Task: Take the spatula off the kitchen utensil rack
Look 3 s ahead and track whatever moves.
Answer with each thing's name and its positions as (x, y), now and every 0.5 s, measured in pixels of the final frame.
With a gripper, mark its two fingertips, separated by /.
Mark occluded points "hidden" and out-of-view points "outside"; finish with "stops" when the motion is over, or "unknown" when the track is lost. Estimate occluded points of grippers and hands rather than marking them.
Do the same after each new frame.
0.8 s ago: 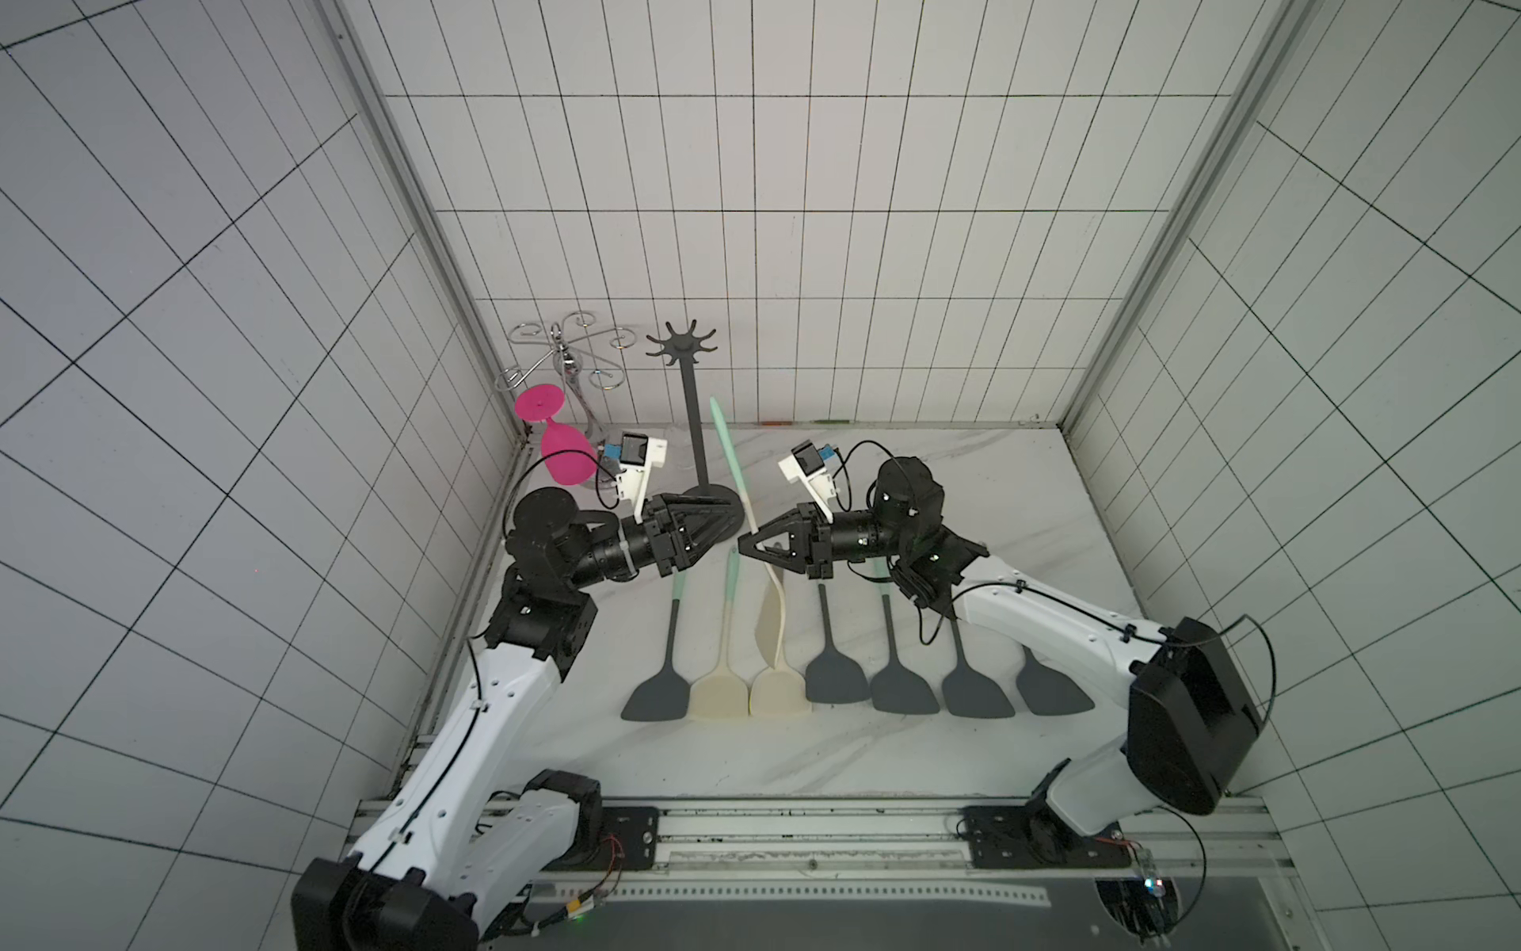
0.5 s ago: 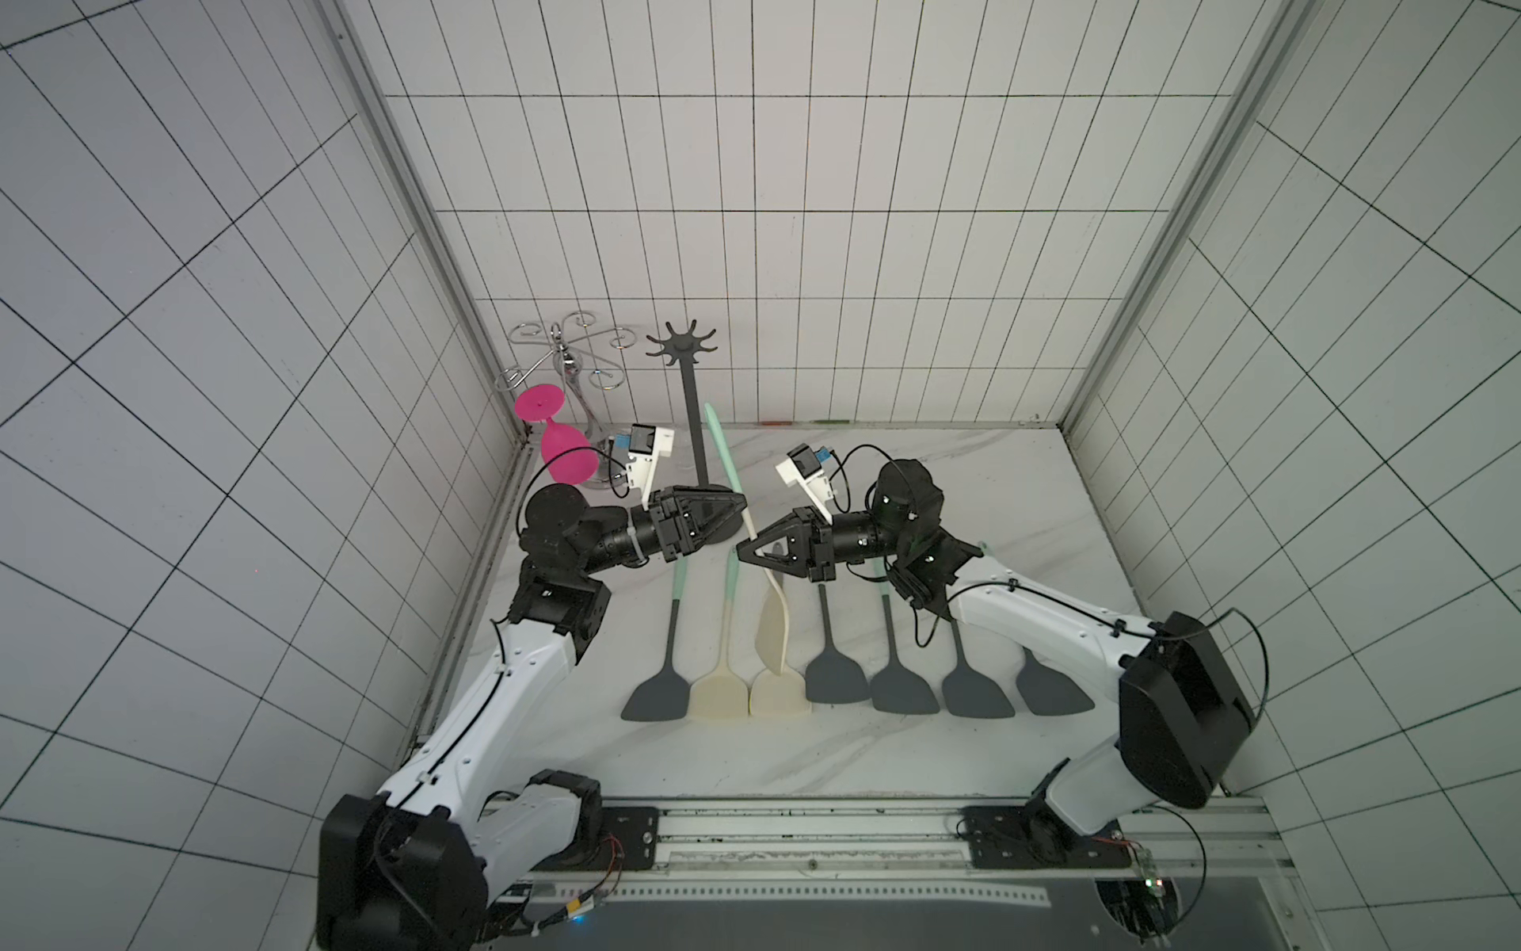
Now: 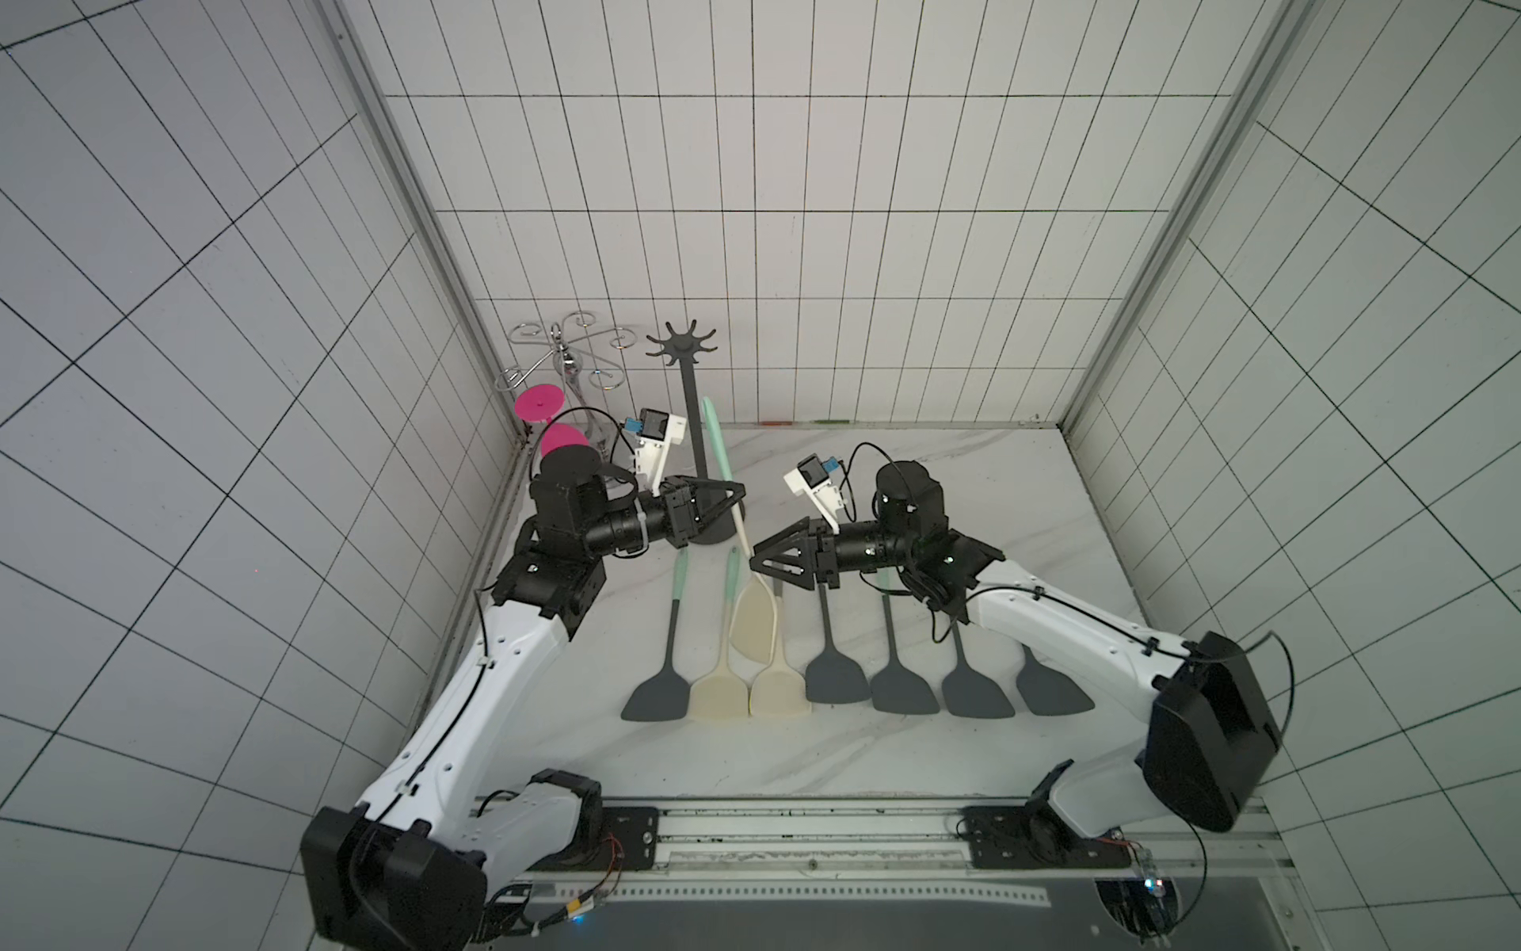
cream spatula with mint handle: (744, 571) (630, 637) (589, 656) stops
robot's left gripper: (740, 488)/(741, 489) (656, 554)/(658, 554) (607, 584)/(609, 585) (612, 607)/(620, 607) (598, 558)/(645, 563) (594, 561)/(649, 560) (582, 558)/(637, 552)
robot's right gripper: (751, 563)/(756, 551) (850, 579)/(882, 561) (863, 585)/(898, 566) (872, 580)/(912, 561) (901, 556)/(965, 541) (975, 554)/(1036, 556) (966, 556)/(1022, 558)

